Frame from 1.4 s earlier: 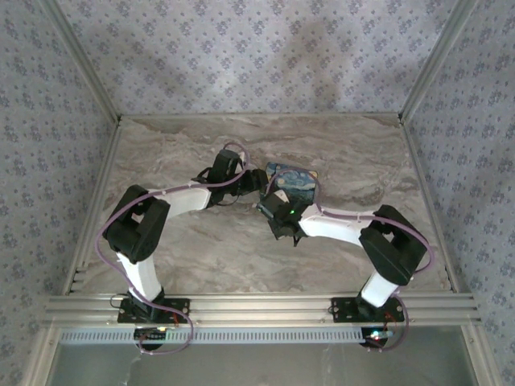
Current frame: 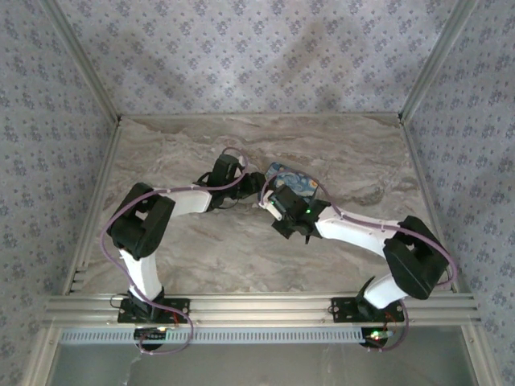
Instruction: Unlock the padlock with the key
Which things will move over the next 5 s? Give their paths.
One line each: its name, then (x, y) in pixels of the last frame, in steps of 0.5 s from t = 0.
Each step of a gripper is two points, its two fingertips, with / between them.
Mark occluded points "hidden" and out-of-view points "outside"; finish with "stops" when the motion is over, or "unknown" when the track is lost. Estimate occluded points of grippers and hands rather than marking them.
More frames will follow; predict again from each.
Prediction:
robot's left gripper: (258, 187)/(266, 182) (261, 184)/(268, 179) (259, 181)/(267, 177) (262, 169)/(270, 165) (265, 169)/(273, 164) (267, 173)/(275, 169) (268, 173)/(276, 169) (259, 176)/(267, 172) (238, 180)/(247, 175) (214, 194)/(224, 188) (202, 201)/(214, 194)
robot's right gripper: (282, 218)/(282, 217) (282, 220)/(283, 220) (281, 214)/(282, 214) (287, 217)/(287, 217) (287, 220)/(288, 220) (282, 214)/(283, 213) (274, 209)/(274, 208) (275, 216)/(275, 215) (274, 213)/(275, 212) (254, 229)/(255, 229) (237, 234)/(241, 229)

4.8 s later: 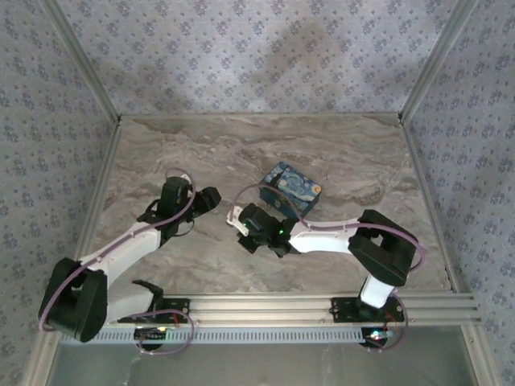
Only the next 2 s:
robot's left gripper: (206, 200)/(217, 194) (199, 204)/(211, 197) (180, 196)/(206, 187) (146, 182)/(176, 176) (143, 191)/(171, 188)
robot's right gripper: (241, 232)/(241, 231) (239, 230)/(247, 220) (272, 197)/(299, 184) (346, 183)/(376, 188) (350, 185)/(379, 190)

